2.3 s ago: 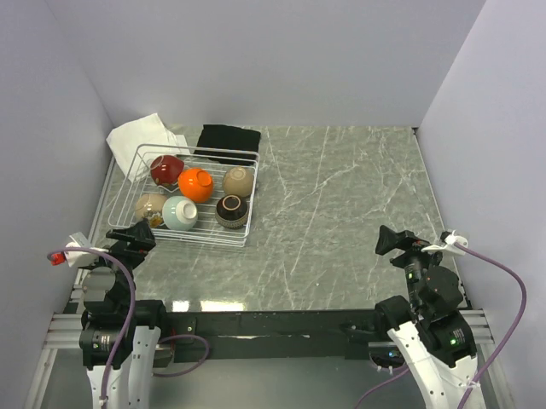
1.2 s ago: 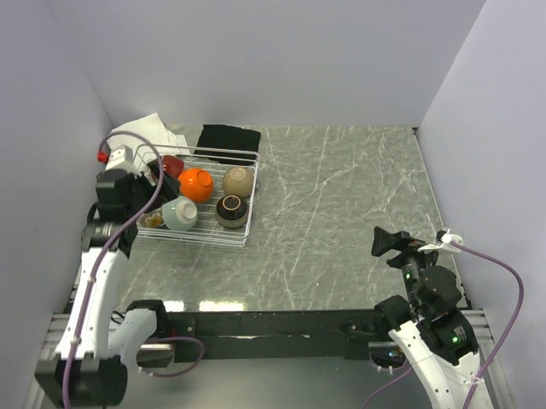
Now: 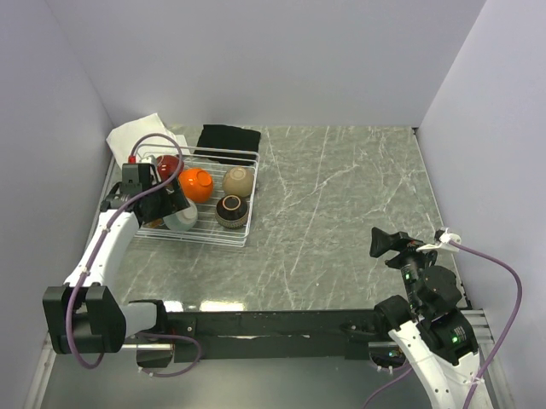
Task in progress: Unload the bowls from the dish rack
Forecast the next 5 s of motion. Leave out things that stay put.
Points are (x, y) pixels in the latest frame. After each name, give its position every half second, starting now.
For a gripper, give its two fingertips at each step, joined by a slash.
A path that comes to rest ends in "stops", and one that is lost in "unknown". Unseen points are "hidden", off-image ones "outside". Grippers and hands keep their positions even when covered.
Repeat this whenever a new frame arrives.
pale green bowl: (180, 213) (180, 213) (180, 213) (181, 213) (183, 213) (184, 214) (185, 214) (188, 216) (193, 211) (200, 205) (210, 199)
robot's left gripper: (162, 215)/(189, 204) (161, 221)/(188, 211) (161, 221)/(188, 210) (163, 218)/(188, 206) (168, 217)/(188, 207) (169, 217)/(190, 207) (170, 217)/(190, 209) (173, 218)/(192, 211) (177, 216)/(196, 208) (184, 204)/(204, 200) (193, 196)/(215, 196)
robot's right gripper: (375, 226)/(402, 234) (375, 226)/(403, 234) (376, 226)/(403, 234) (376, 226)/(403, 234) (376, 226)/(403, 234) (376, 226)/(403, 234) (376, 226)/(403, 234) (376, 226)/(403, 234) (370, 225)/(399, 226) (338, 211)/(364, 212) (315, 209)/(337, 210)

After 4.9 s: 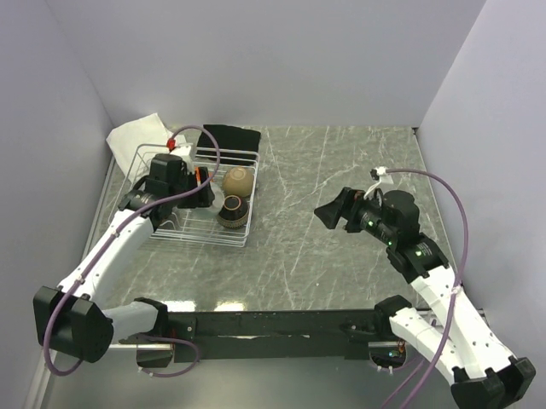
pale green bowl: (207, 200) hidden hidden (296, 229) (298, 236) (296, 234) (297, 233) (310, 216) (323, 199) (344, 169) (360, 150)
robot's left gripper: (192, 197)/(213, 196) (224, 181)/(245, 191) (270, 194)/(285, 214) (287, 224)/(296, 244) (294, 232)/(302, 249) (295, 232)/(302, 248) (295, 235)/(301, 251) (296, 236)/(302, 256) (289, 234)/(302, 258) (293, 225)/(312, 250) (262, 196)/(289, 206)
robot's right gripper: (316, 209)/(338, 210) (313, 202)/(335, 205) (327, 201)/(353, 206) (320, 213)/(347, 219) (306, 218)/(332, 225) (305, 232)/(325, 234) (310, 236)/(314, 236) (313, 237)/(313, 237) (333, 210)/(333, 210) (367, 168)/(367, 168) (377, 158)/(378, 158)

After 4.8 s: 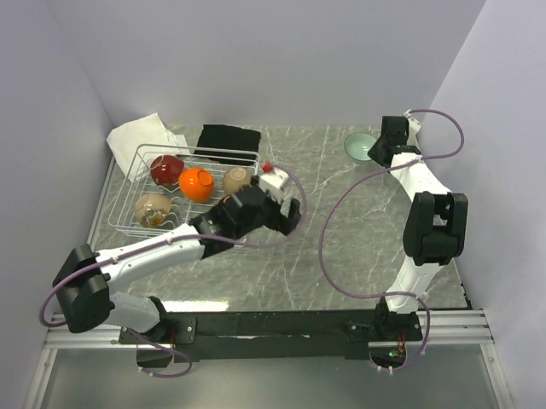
pale green bowl: (360, 147) (359, 158) (357, 165) (356, 170) (355, 172) (356, 173) hidden (356, 173) stops
orange bowl: (195, 184) (195, 184) (195, 184) (195, 184) (195, 184) (195, 184) (195, 184) (196, 184) (196, 184) (200, 183) (214, 177)
robot's left gripper: (277, 201)/(302, 217) (232, 202)/(259, 205) (212, 208)/(239, 205) (202, 207)/(228, 201) (196, 205)/(222, 197) (182, 196)/(206, 184) (171, 184)/(195, 171) (176, 184)/(199, 173) (180, 185)/(202, 176) (184, 184)/(201, 177) (183, 179)/(200, 172)
robot's right gripper: (377, 155)/(377, 156) (374, 167)/(375, 168) (372, 174)/(372, 175) (370, 179)/(370, 179) (365, 181)/(374, 189) (354, 166)/(376, 183) (313, 188)/(339, 196) (304, 197)/(329, 202) (305, 200)/(330, 204) stops

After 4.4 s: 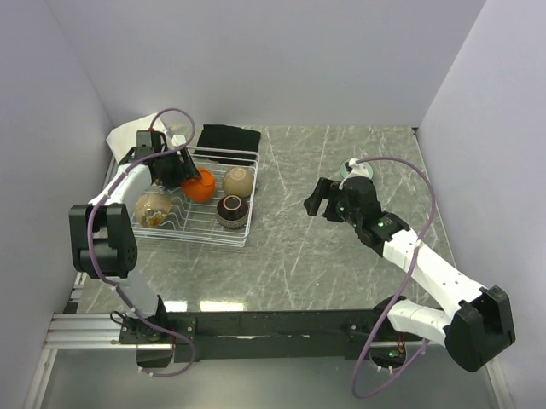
orange bowl: (198, 184) (212, 178) (226, 172) (244, 176) (267, 199) (291, 222) (293, 220) (293, 224) (306, 217) (329, 198) (355, 181)
robot's left gripper: (184, 184)/(201, 177) (184, 180)/(200, 173) (192, 170)/(211, 168) (229, 154)/(249, 167) (271, 180)/(283, 200) (287, 214)/(292, 232) (290, 217)/(296, 232) (291, 221)/(295, 236) (295, 227)/(297, 243) (287, 219)/(297, 244) (279, 199)/(303, 222)
robot's right gripper: (305, 202)/(331, 206) (306, 203)/(331, 207) (306, 202)/(331, 205) (321, 189)/(348, 195) (326, 193)/(352, 202) (319, 197)/(345, 206) (303, 212)/(329, 217) (304, 225)/(318, 225) (310, 226)/(310, 226) (332, 207)/(332, 207) (370, 189)/(371, 189)

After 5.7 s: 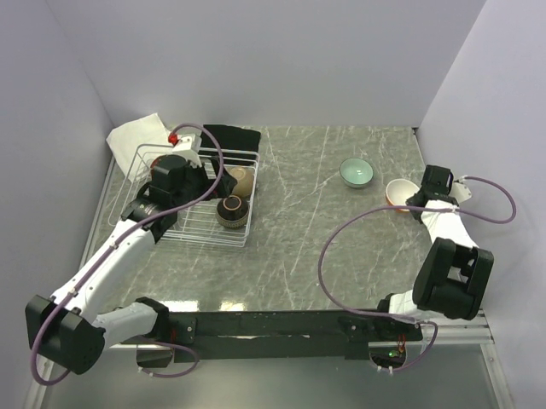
robot's left gripper: (209, 182)/(236, 181) (197, 192)/(225, 190) (183, 191)/(214, 191) (170, 186)/(202, 189) (145, 193)/(177, 194) (147, 198)/(177, 202) (143, 196)/(173, 202) (141, 196)/(171, 206) (145, 200)/(174, 210) (146, 201)/(171, 210) (145, 201)/(167, 208)
robot's right gripper: (416, 211)/(416, 211) (412, 217)/(412, 217) (404, 204)/(417, 225) (366, 184)/(389, 202) (319, 190)/(346, 198) (319, 194)/(346, 201) (319, 195)/(346, 201) (316, 195)/(343, 200) (316, 197)/(343, 202) stops

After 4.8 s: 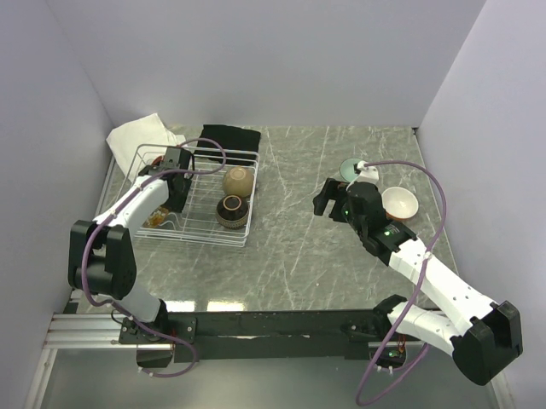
beige floral bowl: (153, 210) (148, 201) (154, 184) (184, 169) (231, 168) (262, 180) (273, 184) (289, 192) (323, 199) (348, 202) (353, 204)
robot's left gripper: (146, 201)/(168, 209) (138, 196)/(161, 202) (140, 174)/(165, 173) (172, 161)/(194, 154) (218, 172)/(231, 163) (247, 181)/(256, 174) (258, 184)/(266, 178) (254, 188)/(267, 183) (207, 174)/(235, 174) (178, 179)/(211, 181) (172, 183)/(205, 185)
robot's right gripper: (315, 199)/(342, 203) (314, 200)/(341, 204) (306, 200)/(332, 202) (290, 196)/(315, 195) (278, 194)/(300, 192) (274, 193)/(291, 196) (283, 187)/(287, 189) (293, 197)/(293, 197) (341, 209)/(341, 210) (363, 213)/(364, 213) (367, 216)/(368, 217)

